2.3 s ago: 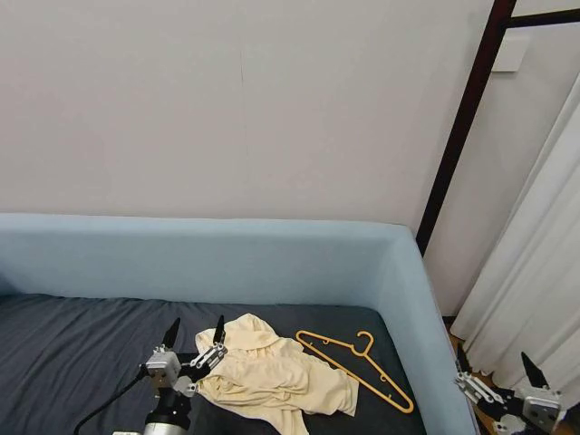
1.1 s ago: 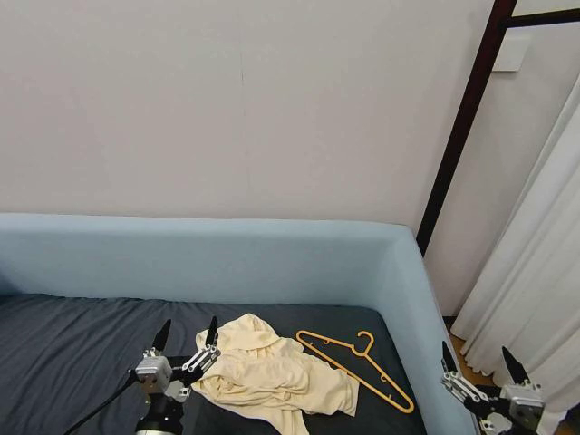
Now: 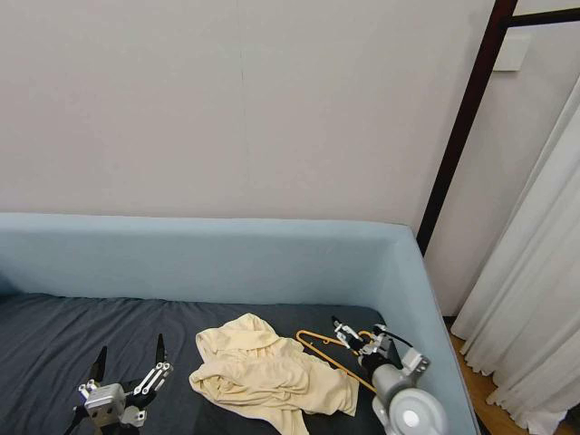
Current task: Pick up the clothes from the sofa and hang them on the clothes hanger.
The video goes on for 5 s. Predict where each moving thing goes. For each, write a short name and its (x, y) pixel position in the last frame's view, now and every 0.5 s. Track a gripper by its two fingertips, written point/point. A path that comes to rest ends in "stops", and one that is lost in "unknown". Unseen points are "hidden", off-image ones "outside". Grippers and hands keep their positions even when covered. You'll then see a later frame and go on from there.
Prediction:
pale yellow shirt: (271, 372) (271, 372) (271, 372) (271, 372) (272, 371) (276, 365) (283, 343) (293, 282) (300, 218) (293, 277) (286, 335)
robot's left gripper: (104, 351)/(155, 338) (92, 355)/(146, 342) (88, 363)/(142, 348) (80, 366)/(135, 350) (84, 367)/(138, 350) (92, 364)/(144, 349) (95, 362)/(147, 347) (89, 360)/(142, 345) (83, 359)/(135, 342) (85, 365)/(138, 349) (79, 374)/(134, 357)
robot's right gripper: (353, 336)/(332, 320) (326, 355)/(302, 344) (304, 347)/(279, 344) (297, 350)/(279, 352) (291, 350)/(288, 350) (294, 313)/(294, 313) (300, 230)/(299, 230) (299, 124)/(299, 124) (306, 9)/(306, 9) (299, 271)/(299, 271) (309, 298)/(309, 298)

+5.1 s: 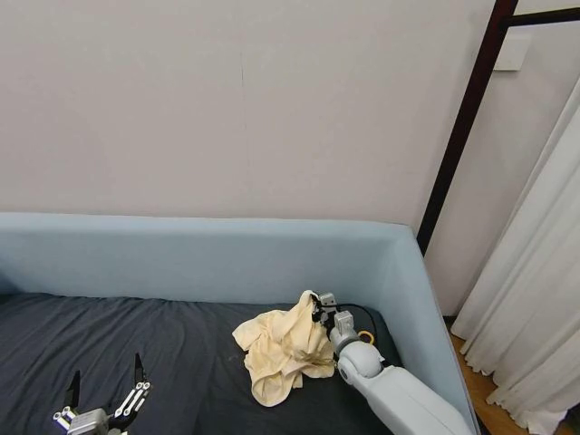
pale yellow shirt: (285, 347) (287, 344) (289, 346) (289, 348) (289, 350) (289, 350) (289, 350) (289, 350) (291, 344) (294, 337) (294, 334)
robot's left gripper: (80, 375)/(134, 357) (87, 374)/(140, 358) (95, 374)/(148, 358) (88, 374)/(143, 358) (88, 376)/(144, 359) (82, 381)/(138, 363) (74, 382)/(131, 364) (70, 383)/(127, 364) (74, 382)/(130, 363) (78, 379)/(133, 361) (136, 358)/(177, 351)
robot's right gripper: (314, 294)/(314, 294) (350, 284)/(337, 290) (360, 286)/(335, 298) (378, 323)/(349, 324) (350, 318)/(322, 310) (334, 324)/(308, 312) (323, 323)/(298, 316) (320, 323)/(308, 320) (320, 324)/(320, 324) (327, 263)/(327, 263) (315, 251)/(315, 251)

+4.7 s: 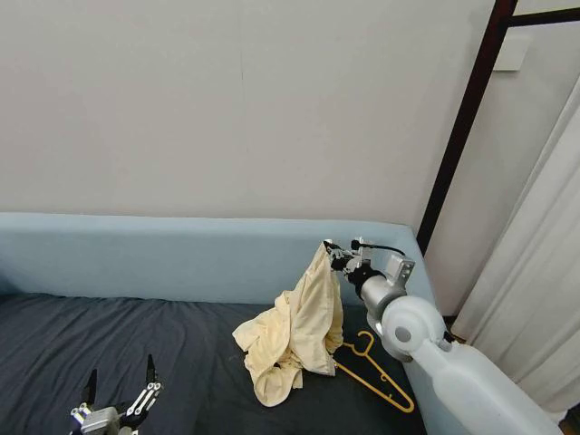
pale yellow shirt: (295, 334) (294, 334) (294, 334) (294, 334) (293, 334) (293, 334) (293, 333) (293, 333) (293, 332) (293, 330) (293, 314)
robot's left gripper: (91, 375)/(143, 359) (155, 342)/(192, 340) (219, 306)/(244, 317) (252, 317)/(277, 325) (259, 315)/(284, 320) (267, 313)/(292, 318) (271, 316)/(295, 321) (276, 318)/(288, 319) (279, 318)/(290, 319) (278, 321)/(278, 322) (246, 257)/(246, 257)
robot's right gripper: (328, 243)/(328, 243) (314, 253)/(314, 253) (319, 245)/(319, 245) (319, 243)/(319, 243) (313, 244)/(313, 244) (311, 246)/(311, 246) (311, 247)/(311, 247) (315, 243)/(315, 243) (311, 244)/(311, 244) (311, 244)/(311, 244) (336, 227)/(336, 227)

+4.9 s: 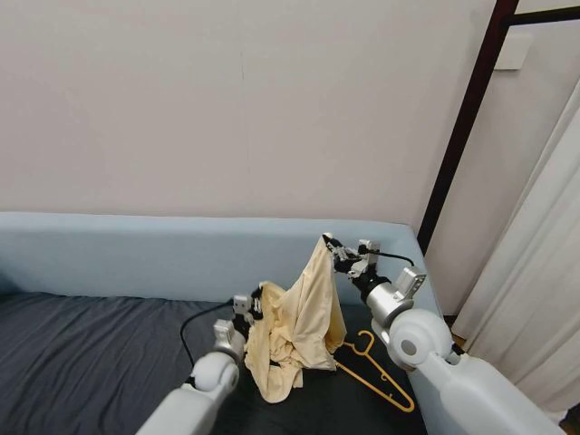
pale yellow shirt: (295, 325) (286, 272) (283, 247) (274, 280) (265, 314) (259, 323) (254, 332) (252, 345) (253, 361) (254, 377) (254, 375)
robot's left gripper: (259, 283)/(259, 283) (190, 134)/(190, 134) (175, 163)/(175, 163) (167, 215)/(167, 215) (106, 143)/(106, 143) (158, 228)/(159, 228) (141, 187)/(141, 187) (193, 275)/(193, 275) (183, 290)/(183, 290) (168, 282)/(168, 282) (172, 275)/(172, 275)
robot's right gripper: (328, 235)/(328, 235) (374, 171)/(374, 171) (378, 185)/(378, 185) (364, 229)/(364, 229) (393, 195)/(393, 195) (365, 245)/(365, 245) (357, 224)/(357, 224) (334, 303)/(334, 303) (324, 321)/(320, 322) (379, 343)/(354, 339) (384, 342)/(357, 347)

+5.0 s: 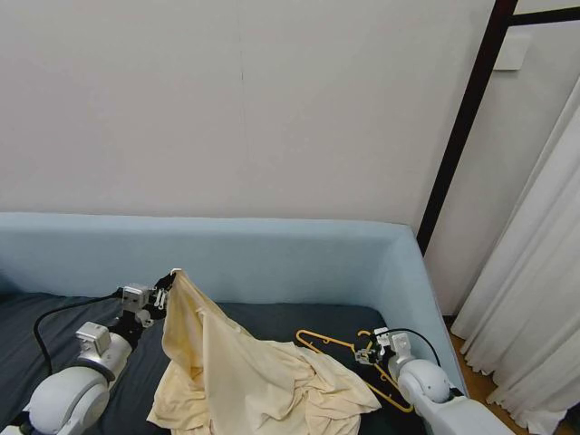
orange clothes hanger: (357, 365) (357, 365) (357, 365) (357, 365) (358, 360) (344, 344) (321, 321) (293, 320) (275, 335) (274, 324) (263, 316)
robot's left gripper: (172, 275)/(172, 275) (172, 277)/(172, 277) (170, 276)/(170, 277) (170, 275)/(170, 275) (170, 275)/(170, 275) (173, 274)/(174, 275) (172, 269)/(172, 269) (174, 268)/(174, 268) (179, 267)/(179, 267) (187, 272)/(187, 272) (193, 276)/(193, 276)
robot's right gripper: (384, 342)/(357, 347) (384, 346)/(360, 355) (390, 358)/(366, 368) (382, 361)/(369, 367) (378, 365)/(376, 366) (372, 305)/(371, 305) (356, 288)/(355, 289) (324, 324)/(323, 325) (308, 330)/(307, 331) (302, 321)/(301, 322) (300, 311)/(299, 312)

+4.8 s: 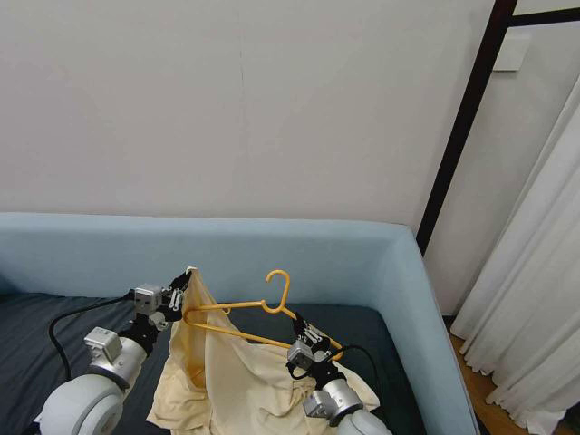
orange clothes hanger: (266, 319) (260, 311) (254, 303) (255, 298) (267, 297) (274, 292) (277, 275) (287, 269) (283, 286) (264, 302) (246, 306)
robot's left gripper: (187, 274)/(187, 274) (202, 285)/(202, 285) (215, 299)/(215, 299) (217, 310)/(217, 310) (217, 291)/(217, 291) (226, 282)/(226, 282) (221, 271)/(221, 271) (222, 284)/(222, 284) (229, 286)/(229, 286) (232, 291)/(232, 291) (239, 301)/(239, 301)
robot's right gripper: (297, 317)/(296, 318) (298, 305)/(297, 306) (281, 305)/(280, 306) (297, 287)/(296, 288) (312, 284)/(311, 285) (303, 290)/(302, 291) (304, 270)/(303, 271) (314, 257)/(313, 258) (322, 276)/(321, 277) (292, 296)/(291, 297) (276, 296)/(275, 297)

